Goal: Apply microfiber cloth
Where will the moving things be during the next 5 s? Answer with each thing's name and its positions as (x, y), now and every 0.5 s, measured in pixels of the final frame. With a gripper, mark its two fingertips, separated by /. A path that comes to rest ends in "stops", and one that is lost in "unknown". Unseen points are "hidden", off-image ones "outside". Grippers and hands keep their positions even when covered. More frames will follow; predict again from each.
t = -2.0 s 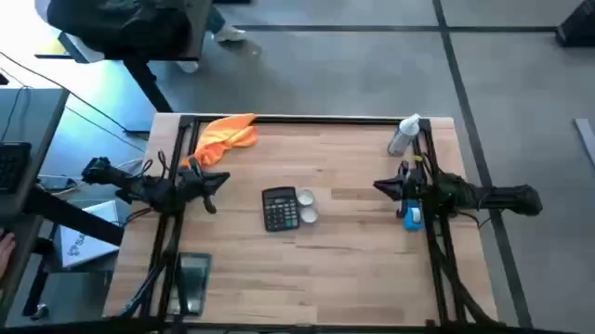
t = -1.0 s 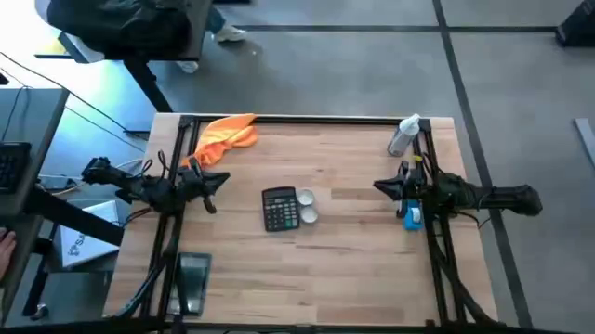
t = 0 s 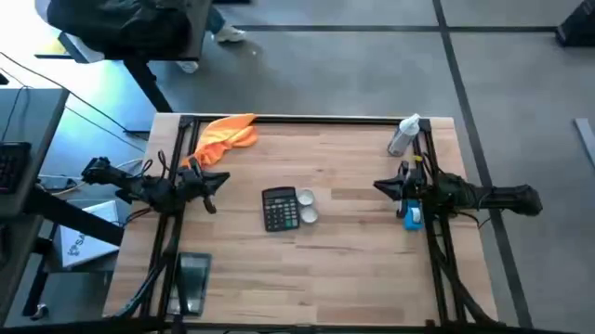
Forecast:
dark smartphone: (190, 284) (190, 284) (190, 284) (190, 284) (190, 284) (190, 284) (190, 284) (190, 284) (190, 284) (208, 271) (241, 246)
left gripper: (230, 173)/(230, 175) (230, 173)/(230, 175) (230, 174)/(230, 176) (230, 179)/(230, 182) (224, 200)/(223, 203) (210, 230)/(209, 232) (197, 260)/(195, 261) (190, 281)/(187, 282) (193, 284)/(191, 285) (213, 270)/(210, 272) (240, 246)/(237, 248)
right gripper: (374, 183)/(374, 185) (374, 183)/(374, 185) (374, 183)/(374, 185) (374, 181)/(374, 183) (374, 176)/(374, 179) (365, 187)/(365, 190) (357, 199)/(357, 202) (337, 215)/(337, 218) (316, 227)/(316, 230) (311, 234)/(311, 237) (296, 241)/(296, 246)

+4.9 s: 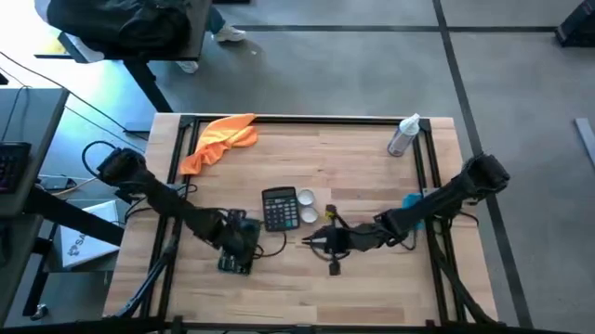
dark smartphone: (240, 247) (244, 241) (245, 241) (246, 243) (248, 243) (248, 243) (248, 242) (249, 240) (256, 230) hidden hidden
left gripper: (242, 247)/(239, 249) (233, 243)/(232, 248) (236, 239)/(231, 260) (237, 239)/(231, 265) (238, 240)/(233, 266) (240, 241)/(234, 266) (241, 242)/(235, 266) (241, 242)/(234, 264) (234, 221)/(228, 233) (234, 198)/(234, 210) (235, 197)/(235, 212)
right gripper: (302, 238)/(302, 243) (270, 250)/(271, 257) (259, 244)/(261, 260) (253, 247)/(256, 261) (253, 247)/(256, 259) (254, 245)/(256, 256) (253, 244)/(256, 252) (253, 242)/(256, 248) (265, 225)/(267, 229) (276, 196)/(277, 200) (262, 196)/(262, 200)

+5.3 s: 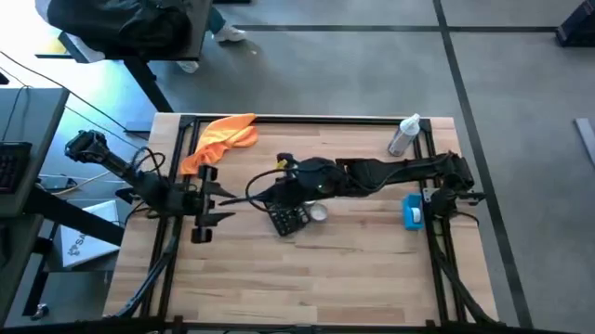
dark smartphone: (250, 199) (242, 201) (239, 201) (239, 201) (238, 199) (238, 197) (237, 194) (236, 188) (235, 182) (235, 178) (235, 175)
left gripper: (236, 197)/(235, 213) (234, 195)/(233, 212) (233, 196)/(233, 210) (233, 197)/(233, 208) (234, 197)/(234, 206) (235, 195)/(235, 201) (236, 192)/(236, 196) (233, 185)/(234, 190) (233, 178)/(234, 182) (235, 171)/(236, 175) (236, 167)/(238, 170)
right gripper: (253, 196)/(254, 199) (251, 196)/(252, 200) (250, 197)/(251, 200) (250, 197)/(251, 200) (250, 196)/(251, 200) (250, 194)/(251, 199) (253, 190)/(255, 201) (268, 185)/(274, 200) (293, 172)/(303, 189) (319, 153)/(331, 170) (351, 139)/(366, 157)

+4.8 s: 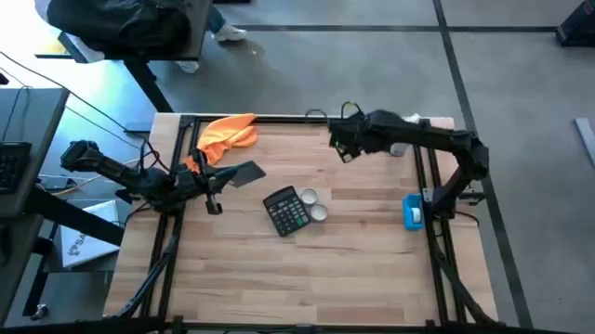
dark smartphone: (235, 175) (235, 174) (236, 173) (237, 173) (237, 173) (237, 181) (238, 188) (238, 195) (252, 200) (267, 203) (284, 204)
spray bottle with white top: (403, 136) (403, 136) (403, 136) (404, 138) (405, 138) (386, 148) (366, 158) (346, 168) (325, 213) (312, 240) (304, 255)
left gripper: (236, 167)/(238, 171) (236, 166)/(238, 170) (237, 164)/(239, 168) (238, 165)/(240, 169) (238, 165)/(240, 169) (238, 173)/(239, 178) (238, 182)/(238, 186) (238, 190)/(237, 195) (253, 192)/(251, 196) (271, 191)/(268, 195) (289, 188)/(287, 193)
right gripper: (335, 142)/(349, 160) (375, 135)/(391, 154) (390, 128)/(409, 142) (397, 125)/(418, 135) (401, 127)/(418, 134) (382, 137)/(399, 147) (364, 147)/(379, 161) (345, 157)/(360, 174) (320, 203)/(335, 219) (304, 231)/(322, 243) (296, 246)/(315, 254)

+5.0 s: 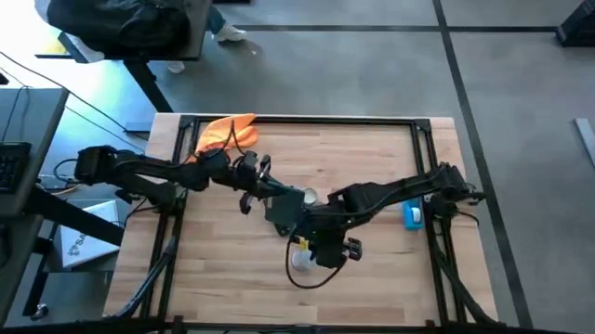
dark smartphone: (284, 204) (286, 204) (289, 205) (291, 202) (292, 198) (293, 193) (288, 204) stops
left gripper: (289, 188)/(287, 193) (291, 188)/(289, 193) (292, 188)/(290, 193) (293, 186)/(292, 191) (294, 182)/(293, 186) (294, 177)/(293, 182) (290, 190)/(289, 195) (290, 192)/(290, 197) (290, 195)/(290, 200) stops
right gripper: (296, 246)/(315, 254) (298, 251)/(318, 258) (300, 257)/(321, 263) (297, 258)/(320, 264) (291, 256)/(316, 263) (294, 242)/(313, 250) (291, 254)/(301, 260) (297, 236)/(300, 238) (295, 244)/(298, 246) (294, 251)/(297, 254) (293, 250)/(296, 253)

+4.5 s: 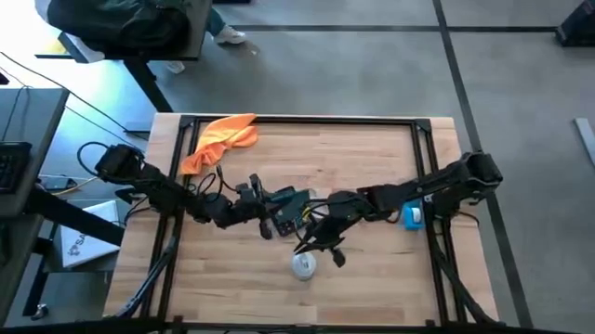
dark smartphone: (289, 205) (288, 206) (286, 207) (285, 205) (285, 203) (285, 203) (284, 205) (283, 209) (281, 213) (277, 207) (271, 195)
left gripper: (289, 199)/(290, 203) (288, 199)/(289, 204) (286, 199)/(288, 204) (285, 197)/(287, 201) (284, 193)/(286, 198) (284, 193)/(286, 198) (283, 195)/(285, 200) (281, 198)/(283, 203) (279, 202)/(281, 206) (274, 202)/(277, 208) (267, 199)/(272, 208)

